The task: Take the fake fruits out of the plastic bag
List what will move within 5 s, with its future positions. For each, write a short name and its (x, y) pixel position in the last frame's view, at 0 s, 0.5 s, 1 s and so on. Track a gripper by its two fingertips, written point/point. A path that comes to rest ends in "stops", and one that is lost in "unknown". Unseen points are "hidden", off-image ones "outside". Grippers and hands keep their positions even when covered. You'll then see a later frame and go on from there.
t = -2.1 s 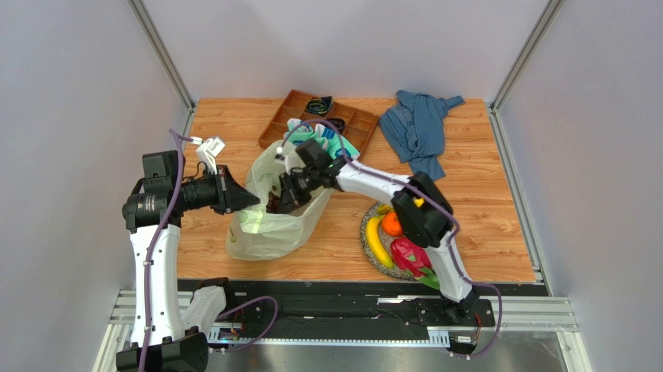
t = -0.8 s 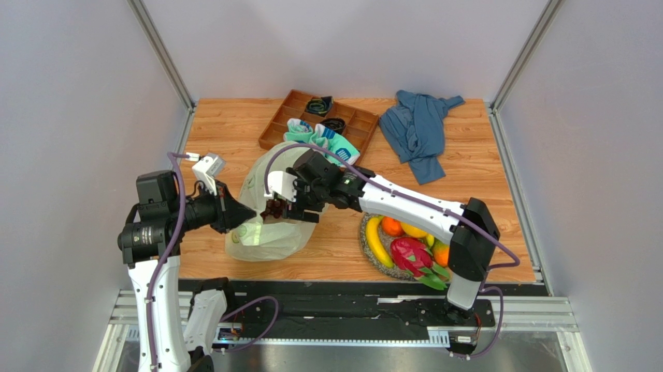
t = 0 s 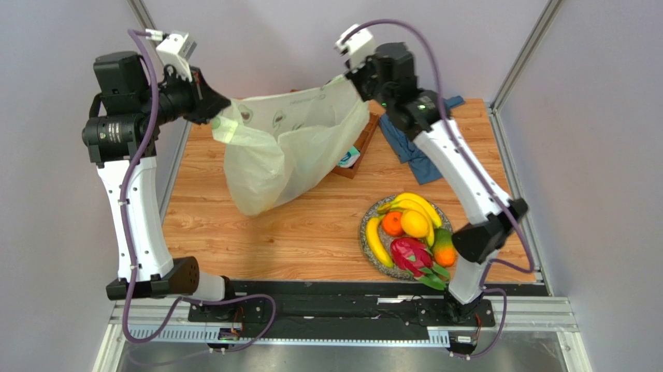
pale green plastic bag: (288, 143) (317, 171) (319, 191) (319, 192) (317, 196) (315, 205) (314, 209) (314, 207) stops
robot's left gripper: (231, 101)/(231, 101) (257, 196)/(257, 196) (266, 200)/(266, 200) (267, 201)/(267, 201) (268, 201)/(268, 201) (273, 245)/(273, 245) (275, 219)/(275, 219) (276, 211)/(276, 211) (276, 213)/(276, 213) (281, 215)/(281, 215) (281, 219)/(281, 219)
robot's right gripper: (354, 76)/(354, 76) (372, 187)/(379, 181) (309, 198)/(316, 177) (291, 206)/(294, 198) (288, 213)/(291, 206) (304, 186)/(318, 175) (300, 204)/(313, 186) (283, 212)/(288, 208) (281, 199)/(304, 184) (288, 193)/(314, 181) (284, 196)/(310, 189)

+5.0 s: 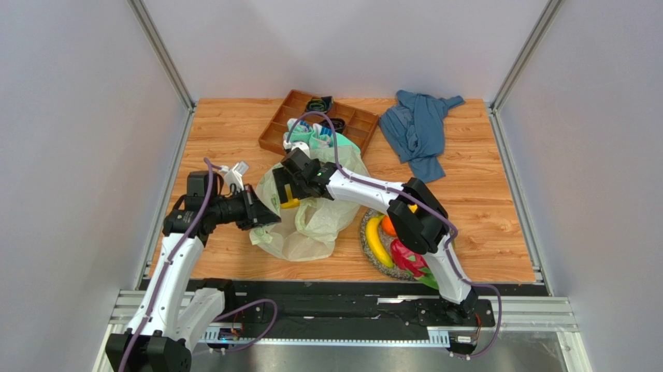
robot's left gripper: (281, 219)/(281, 219) (281, 219)/(281, 219) (282, 216)/(282, 216) (283, 206)/(283, 206) (284, 204)/(284, 204) (284, 204)/(284, 204) (283, 203)/(283, 203) (284, 203)/(284, 203) (284, 199)/(284, 199) (279, 194)/(279, 194) (277, 191)/(277, 191)
robot's right gripper: (284, 196)/(311, 189) (290, 199)/(308, 194) (306, 201)/(328, 190) (282, 224)/(299, 215) (279, 196)/(306, 194) (279, 195)/(305, 194) (271, 193)/(297, 188) (271, 187)/(296, 179) (269, 205)/(292, 198) (284, 211)/(307, 203) (274, 208)/(292, 200)

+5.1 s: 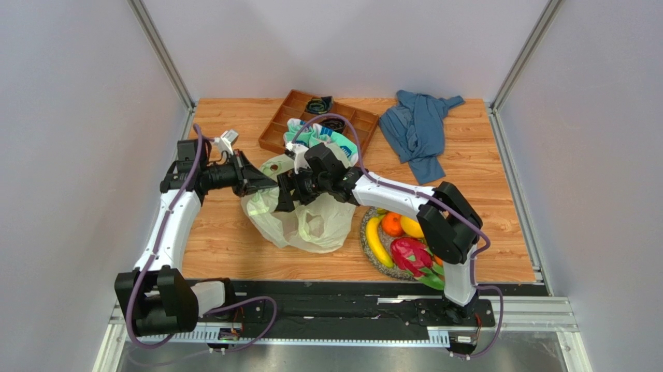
yellow bell pepper: hidden (285, 199) (285, 199) (285, 197) (288, 201) (294, 215) (308, 239) (312, 240) (313, 241) (314, 236) (311, 215)
robot's left gripper: (277, 183)/(277, 183) (277, 176)/(277, 176) (277, 176)/(277, 176) (278, 177)/(278, 177) (265, 177)/(265, 177) (257, 185)/(257, 185) stops
robot's right gripper: (273, 209)/(291, 200) (268, 212)/(287, 198) (271, 200)/(293, 185) (275, 205)/(291, 194) (296, 194)/(305, 185) (303, 229)/(303, 216) (319, 250)/(323, 226) (313, 244)/(308, 214) (297, 259)/(288, 232) (313, 247)/(313, 221) (312, 241)/(311, 221)

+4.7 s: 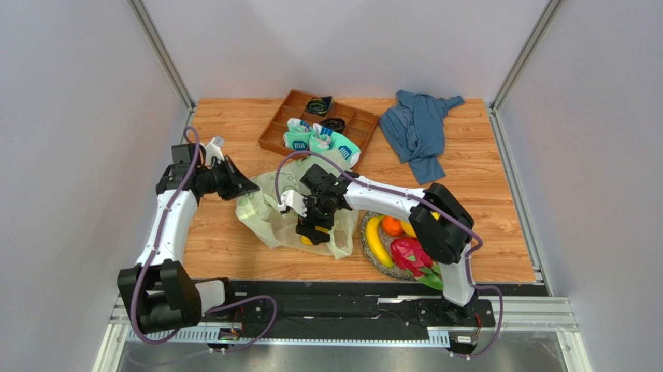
yellow bell pepper: (313, 234) (310, 198) (394, 184) (407, 209) (444, 214) (445, 215) (441, 216) (440, 216) hidden hidden hidden
robot's left gripper: (258, 188)/(258, 188) (258, 186)/(258, 186) (258, 185)/(258, 185) (258, 185)/(258, 185) (257, 184)/(257, 184) (257, 186)/(257, 186) (257, 186)/(257, 186) (259, 183)/(259, 183) (265, 164)/(265, 164) (266, 174)/(266, 174) (256, 176)/(256, 176)
robot's right gripper: (314, 244)/(315, 223) (316, 214)/(314, 190) (393, 194)/(403, 177) (394, 218)/(404, 199) (437, 212)/(455, 204) (432, 213)/(450, 208) (427, 220)/(452, 218) (394, 184)/(412, 164) (293, 218)/(293, 211) (279, 201)/(279, 201) (311, 171)/(314, 170)

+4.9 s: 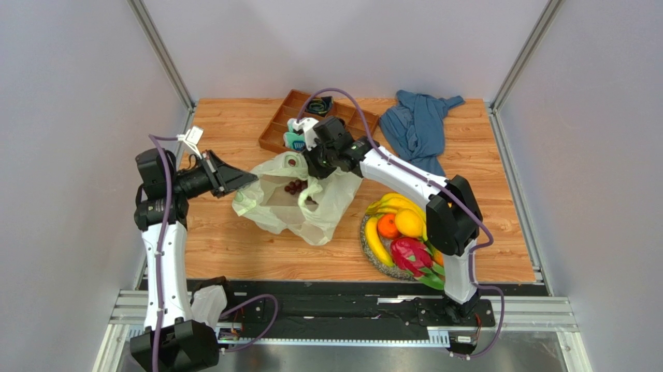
pale green plastic bag: (297, 197) (299, 205) (301, 202) (301, 194) (296, 194) (290, 202) (285, 202) (281, 198) (279, 198) stops
small green watermelon: hidden hidden hidden hidden hidden hidden hidden (277, 188) (275, 188) (283, 181) (346, 188)
dark red grapes: (299, 190) (299, 196) (299, 197) (303, 198) hidden (297, 204) (289, 203) (287, 204) (287, 203) (290, 197) (293, 188)
robot's left gripper: (256, 176)/(256, 176) (258, 185)/(258, 185) (261, 168)/(261, 168) (261, 155)/(261, 155) (264, 180)/(264, 180) (268, 223)/(268, 223) (268, 221)/(268, 221) (266, 214)/(266, 214) (264, 215)/(264, 215) (256, 204)/(256, 204) (254, 184)/(254, 184)
robot's right gripper: (309, 175)/(311, 173) (316, 175)/(319, 172) (297, 182)/(300, 175) (285, 206)/(285, 206) (286, 194)/(306, 176) (288, 195)/(309, 179) (281, 192)/(302, 178) (270, 188)/(294, 173) (265, 195)/(278, 185) (289, 180)/(300, 166) (349, 198)/(354, 177)

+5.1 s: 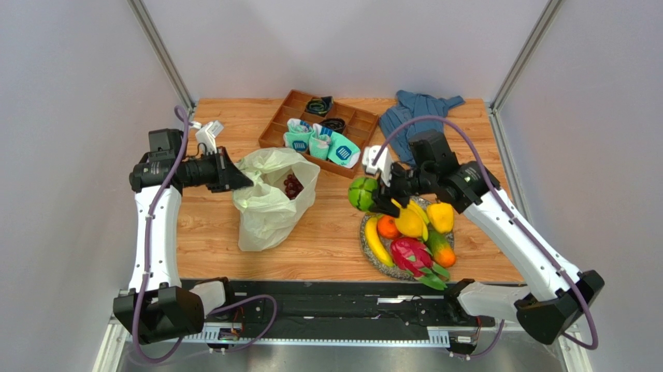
small green watermelon: (364, 193) (404, 188) (417, 185) (420, 183) (437, 223) (436, 236) stops
dark red grapes: (293, 187) (293, 188) (293, 188) (294, 189) (294, 189) (294, 189) (294, 189) (291, 194) (289, 201) stops
robot's left gripper: (253, 183)/(253, 183) (253, 182)/(253, 182) (256, 187)/(256, 187) (256, 190)/(256, 190) (257, 189)/(257, 189) (257, 188)/(257, 188) (258, 188)/(258, 188) (265, 216)/(265, 216) (261, 230)/(261, 230) stops
robot's right gripper: (370, 210)/(373, 188) (410, 209)/(418, 192) (417, 195)/(428, 183) (419, 192)/(431, 180) (444, 236)/(453, 219) (441, 247)/(447, 230) (433, 230)/(443, 203) (320, 189)/(326, 166) (275, 196)/(278, 191) (286, 200)/(298, 188) (293, 192)/(294, 192)

